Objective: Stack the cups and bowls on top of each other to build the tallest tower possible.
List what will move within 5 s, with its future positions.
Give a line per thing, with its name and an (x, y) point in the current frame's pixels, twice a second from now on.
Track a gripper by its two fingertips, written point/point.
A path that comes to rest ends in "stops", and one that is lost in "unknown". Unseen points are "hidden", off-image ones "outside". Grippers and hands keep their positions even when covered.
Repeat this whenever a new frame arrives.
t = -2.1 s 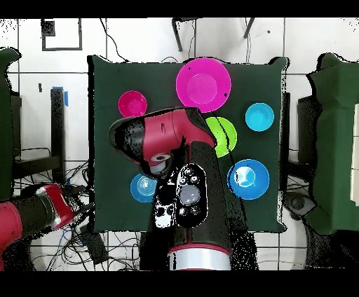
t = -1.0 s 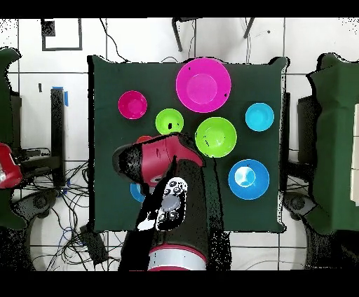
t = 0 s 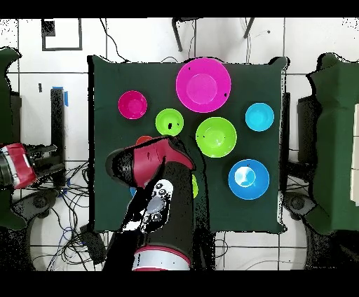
small green cup: (187, 187) (187, 187) (183, 188) (181, 188) (179, 188) stops
gripper: (181, 194)/(181, 194) (181, 193)/(181, 193) (179, 195)/(179, 195) (173, 194)/(173, 194) (172, 194)/(172, 194) stops

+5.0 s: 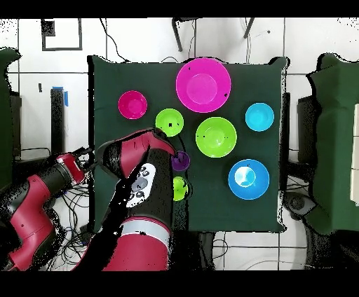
small green cup: (177, 189) (176, 189) (174, 189) (174, 188) (174, 189) (173, 193) (172, 193) (170, 188) (171, 185) hidden hidden
gripper: (170, 195)/(170, 195) (170, 195)/(170, 195) (169, 195)/(169, 195) (170, 194)/(170, 194) (170, 196)/(170, 196) (169, 199)/(169, 199) (167, 199)/(167, 199) (165, 193)/(165, 193) (165, 192)/(165, 192) (166, 195)/(166, 195) (161, 195)/(161, 195)

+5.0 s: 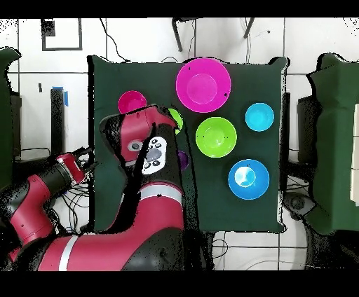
small green cup: hidden hidden hidden hidden (173, 160) (171, 160) (169, 159) (174, 159) (182, 162) (188, 165) (186, 164)
gripper: (160, 194)/(160, 194) (154, 186)/(154, 186) (155, 177)/(155, 177) (164, 167)/(164, 167) (164, 165)/(164, 165) (160, 165)/(160, 165) (161, 163)/(161, 163) (165, 163)/(165, 163) (174, 166)/(174, 166) (180, 168)/(180, 168) (176, 168)/(176, 168)

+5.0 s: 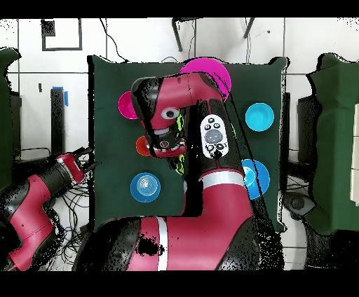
small green cup: (186, 164) (175, 163) (173, 163) (176, 161) (174, 157) (171, 155) (171, 154) (173, 154) (177, 156) (183, 158) (184, 160)
gripper: (177, 168)/(177, 168) (166, 169)/(166, 169) (163, 168)/(163, 168) (167, 166)/(167, 166) (165, 162)/(165, 162) (162, 160)/(162, 160) (161, 158)/(161, 158) (163, 159)/(163, 159) (169, 162)/(169, 162) (175, 163)/(175, 163) (174, 165)/(174, 165)

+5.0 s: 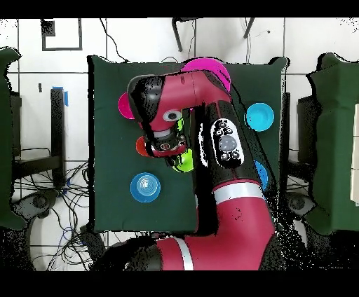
small green cup: (184, 160) (183, 162) (184, 164) (184, 166) (183, 168) (183, 169) (183, 169) (182, 169) (180, 166) (178, 164) (177, 163)
gripper: (174, 165)/(174, 165) (174, 166)/(174, 166) (174, 168)/(174, 168) (174, 171)/(174, 171) (174, 172)/(174, 172) (173, 173)/(173, 173) (173, 173)/(173, 173) (172, 174)/(172, 174) (169, 170)/(169, 170) (168, 168)/(168, 168) (167, 167)/(167, 167)

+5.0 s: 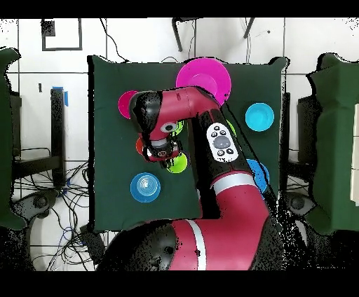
small green cup: (177, 163) (176, 162) (181, 163) (184, 162) (184, 162) (186, 160) (186, 157) (185, 155) (184, 155) (184, 156) (184, 160)
gripper: (167, 167)/(167, 167) (166, 166)/(166, 166) (171, 166)/(171, 166) (173, 165)/(173, 165) (173, 165)/(173, 165) (174, 163)/(174, 163) (175, 161)/(175, 161) (174, 158)/(174, 158) (174, 158)/(174, 158) (174, 159)/(174, 159) (174, 163)/(174, 163)

